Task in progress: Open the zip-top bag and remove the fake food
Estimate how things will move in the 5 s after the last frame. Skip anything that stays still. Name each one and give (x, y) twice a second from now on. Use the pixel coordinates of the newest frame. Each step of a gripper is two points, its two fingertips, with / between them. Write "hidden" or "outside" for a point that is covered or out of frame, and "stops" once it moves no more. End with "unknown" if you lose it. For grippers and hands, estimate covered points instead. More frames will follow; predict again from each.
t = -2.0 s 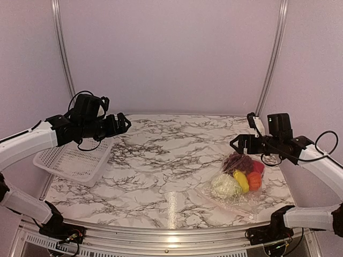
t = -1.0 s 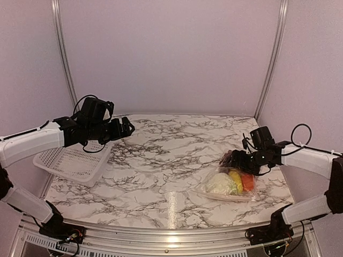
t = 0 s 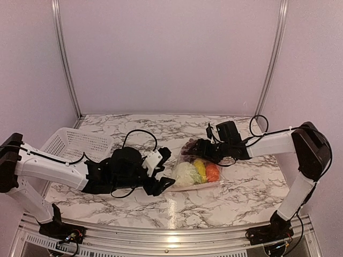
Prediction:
clear zip-top bag: (196, 168) (198, 169) (199, 171) (199, 169) (200, 160) (194, 155) (185, 149) (180, 161) (180, 187) (182, 219) (185, 203)
white fake cauliflower: (186, 175) (187, 174) (188, 174) (188, 173) (187, 162) (181, 152) (173, 144) (165, 158) (162, 188) (170, 228) (174, 213)
yellow fake squash: (199, 169) (200, 169) (200, 169) (200, 169) (196, 165) (189, 161) (182, 157) (179, 169) (180, 190) (174, 208) (171, 194)
orange fake pumpkin: (212, 172) (212, 174) (213, 175) (213, 175) (209, 167) (203, 162) (197, 158) (193, 165) (192, 184) (196, 209) (195, 194)
red fake bell pepper: hidden hidden hidden hidden (216, 156) (214, 160) (206, 166) (196, 171) (186, 177) (184, 189) (186, 179)
purple fake grapes: (194, 150) (195, 150) (195, 150) (195, 150) (198, 147) (194, 148) (178, 154) (166, 165) (161, 176) (164, 200) (164, 188)
robot's left gripper: (164, 169)/(174, 182) (184, 187)/(187, 196) (189, 187)/(191, 195) (190, 185)/(190, 185) (184, 168)/(184, 168) (173, 146)/(173, 146) (170, 125)/(170, 125) (157, 112)/(157, 112) (156, 115)/(163, 127) (172, 181)/(176, 203) (177, 179)/(181, 193)
robot's right gripper: (190, 151)/(202, 156) (196, 155)/(207, 160) (197, 155)/(207, 160) (196, 156)/(207, 161) (196, 135)/(209, 136) (215, 116)/(226, 108) (212, 128)/(219, 114) (204, 135)/(209, 119) (196, 138)/(200, 127) (197, 149)/(202, 139) (200, 153)/(206, 145)

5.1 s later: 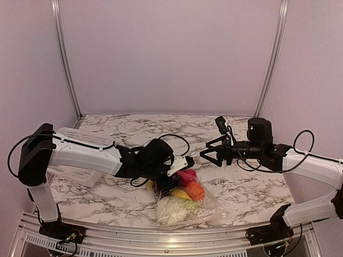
clear zip-top bag: (185, 201) (178, 176) (178, 176) (178, 178) (176, 179) (172, 170) (164, 158) (161, 158) stops
white fake cauliflower: (174, 210) (178, 186) (178, 184) (178, 184) (177, 184) (163, 174) (150, 160) (150, 158) (150, 158) (149, 160) (149, 162)
yellow fake squash: (170, 192) (163, 172) (163, 172) (162, 172) (162, 171) hidden (166, 165) (165, 169) stops
orange fake pumpkin: (195, 191) (186, 163) (186, 164) (186, 164) (186, 166) (181, 165) (179, 160) (179, 164) stops
red fake bell pepper: (186, 177) (170, 154) (170, 155) (170, 155) (171, 156) (174, 160) (178, 166) (180, 171) stops
purple fake grapes: (163, 186) (156, 169) (157, 165) (158, 165) (157, 165) (154, 162) (154, 170) (153, 175) stops
robot's left gripper: (174, 171)/(180, 185) (164, 148)/(172, 164) (196, 175)/(202, 195) (213, 185)/(217, 203) (203, 189)/(204, 195) (185, 170)/(185, 170) (163, 142)/(163, 142) (160, 139)/(160, 139) (160, 139)/(160, 139) (167, 128)/(171, 142) (189, 134)/(190, 139)
robot's right gripper: (201, 154)/(207, 146) (201, 161)/(208, 155) (217, 157)/(226, 158) (215, 169)/(220, 171) (214, 169)/(217, 170) (220, 144)/(225, 141) (211, 140)/(215, 125) (189, 148)/(190, 135) (189, 142)/(190, 139) (189, 139)/(189, 139) (187, 139)/(187, 139)

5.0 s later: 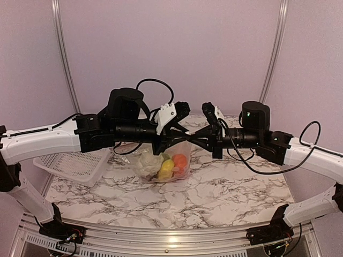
clear zip-top bag: (159, 158) (162, 157) (174, 153) (178, 151) (181, 155) (184, 159) (185, 160) (188, 157) (200, 143) (217, 132) (211, 146)
white fake cauliflower: (150, 162) (152, 162) (163, 159) (168, 154) (171, 158) (174, 162) (174, 164) (175, 161) (190, 148) (214, 135) (209, 145)
yellow fake squash: (166, 169) (167, 170) (179, 166) (183, 165) (185, 170) (186, 175) (186, 177) (187, 176) (197, 164) (216, 150) (212, 156)
orange fake pumpkin: (179, 163) (180, 162) (190, 160) (197, 161) (198, 163) (198, 166) (198, 168) (199, 167) (210, 157) (229, 146) (222, 156)
red fake bell pepper: (180, 171) (181, 171) (190, 170) (195, 172) hidden hidden hidden hidden hidden (235, 152) (235, 154)
purple fake grapes: (153, 175) (155, 175) (163, 173) (167, 171) (168, 172) (168, 174) (169, 175) (170, 173) (185, 160) (218, 141) (225, 141)
robot's left gripper: (189, 134)/(190, 138) (179, 134)/(179, 136) (157, 132)/(158, 134) (141, 126)/(142, 127) (141, 129)/(142, 131) (148, 139)/(148, 141) (149, 141)/(150, 144) (148, 135)/(150, 145) (135, 116)/(150, 136) (128, 117)/(148, 124) (153, 143)/(164, 144)
robot's right gripper: (187, 139)/(187, 139) (191, 138)/(191, 138) (206, 131)/(206, 131) (215, 130)/(215, 130) (205, 137)/(209, 127) (189, 123)/(193, 112) (180, 141)/(184, 133) (185, 136)/(185, 136) (212, 105)/(212, 105) (218, 99)/(218, 99) (185, 127)/(185, 127)

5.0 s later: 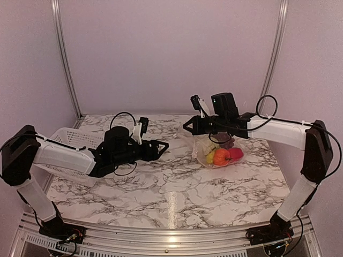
clear zip-top bag: (210, 147) (211, 148) (212, 149) (207, 151) (199, 156) (192, 161) (189, 162) (190, 162) (190, 161) (192, 161) (193, 161)
white fake cauliflower: (208, 146) (208, 146) (209, 146) (201, 148) (191, 153) (184, 157) (180, 159) stops
yellow fake squash: (212, 156) (212, 156) (212, 156) (210, 157) (203, 159) (195, 163) stops
orange fake pumpkin: (221, 157) (221, 158) (222, 158) (218, 160) (213, 163) (205, 166) (202, 166) stops
red fake bell pepper: (235, 154) (234, 155) (235, 155) (230, 156) (224, 157) (217, 160) stops
purple fake grapes: (225, 141) (225, 142) (226, 142) (222, 144) (215, 148) (209, 150) (205, 152) (205, 152) (205, 152) (205, 151) hidden
robot's left gripper: (158, 145)/(167, 145) (181, 143)/(186, 141) (189, 142)/(194, 140) (184, 149)/(184, 149) (165, 157)/(165, 157) (152, 163)/(152, 163) (147, 158)/(153, 159) (159, 158)/(167, 164) (168, 151)/(177, 162) (172, 150)/(180, 162) (174, 153)/(182, 165)
robot's right gripper: (184, 127)/(184, 127) (183, 129)/(183, 129) (187, 128)/(187, 128) (189, 131)/(189, 131) (187, 138)/(187, 138) (176, 150)/(176, 150) (166, 148)/(166, 148) (164, 148)/(164, 148) (164, 149)/(164, 149) (168, 146)/(168, 146) (176, 146)/(176, 146)

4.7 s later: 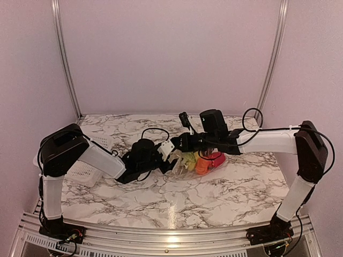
clear zip-top bag: (193, 160) (193, 161) (195, 161) (196, 161) (193, 161) (192, 162) (189, 165) (184, 165) (181, 161) (179, 158) (179, 158)
white fake cauliflower: (181, 159) (181, 160) (182, 160) (184, 160) (180, 161) (172, 159) (148, 137) (86, 124) (76, 139) (70, 148) (71, 148)
yellow fake squash: (192, 163) (192, 163) (193, 163) (195, 163) (195, 163) (195, 163) (194, 164) (191, 164) (185, 162) (182, 162) (182, 162)
orange fake pumpkin: (202, 166) (202, 167) (203, 166) (204, 166) (204, 166) (204, 166) (204, 168) (202, 167) (195, 167) (191, 167) (191, 167)
red fake bell pepper: (216, 160) (216, 160) (217, 159) (218, 159) (217, 159) (216, 160) (215, 162) (213, 163) (209, 163) stops
purple fake grapes: (205, 151) hidden hidden hidden hidden hidden hidden hidden hidden (191, 149) (191, 149)
robot's left gripper: (174, 149)/(182, 160) (174, 154)/(182, 166) (177, 154)/(183, 164) (178, 157)/(181, 162) (172, 164)/(175, 169) (167, 163)/(170, 167) (141, 131)/(144, 132) (76, 126)/(79, 124) (66, 142)/(69, 140) (66, 148)/(69, 146) (65, 138)/(76, 130)
robot's right gripper: (171, 145)/(171, 145) (179, 148)/(179, 148) (182, 148)/(182, 148) (184, 150)/(184, 150) (182, 148)/(182, 148) (182, 149)/(182, 149) (175, 152)/(175, 152) (161, 150)/(161, 150) (155, 142)/(155, 142) (151, 136)/(151, 136) (151, 136)/(151, 136)

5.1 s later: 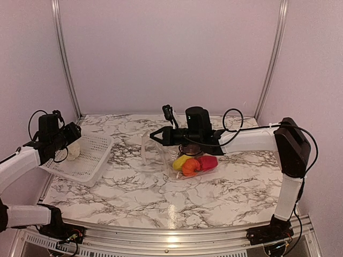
yellow fake squash: (182, 162) (182, 162) (182, 162) (183, 161) (183, 161) (182, 162) (181, 163) (175, 161) (166, 155) (153, 158) (118, 142)
purple fake grapes: (191, 149) (191, 149) (192, 149) (192, 148) (193, 147) (193, 147) (193, 148) (194, 149) (199, 150) (201, 150) (202, 150)
robot's left gripper: (71, 135)/(80, 128) (129, 146)/(133, 145) (157, 156)/(160, 155) (160, 160)/(165, 159) (164, 160)/(170, 158) (170, 162)/(177, 161) (171, 168)/(179, 168) (169, 169)/(174, 169) (158, 158)/(164, 158) (149, 163)/(155, 164) (116, 148)/(122, 147)
robot's right gripper: (151, 136)/(151, 136) (151, 136)/(151, 136) (153, 140)/(157, 140) (191, 138)/(198, 139) (204, 146)/(212, 148) (204, 154)/(205, 154) (203, 155)/(203, 155) (206, 157)/(206, 157) (212, 155)/(212, 155) (214, 154)/(214, 154) (216, 155)/(216, 155)

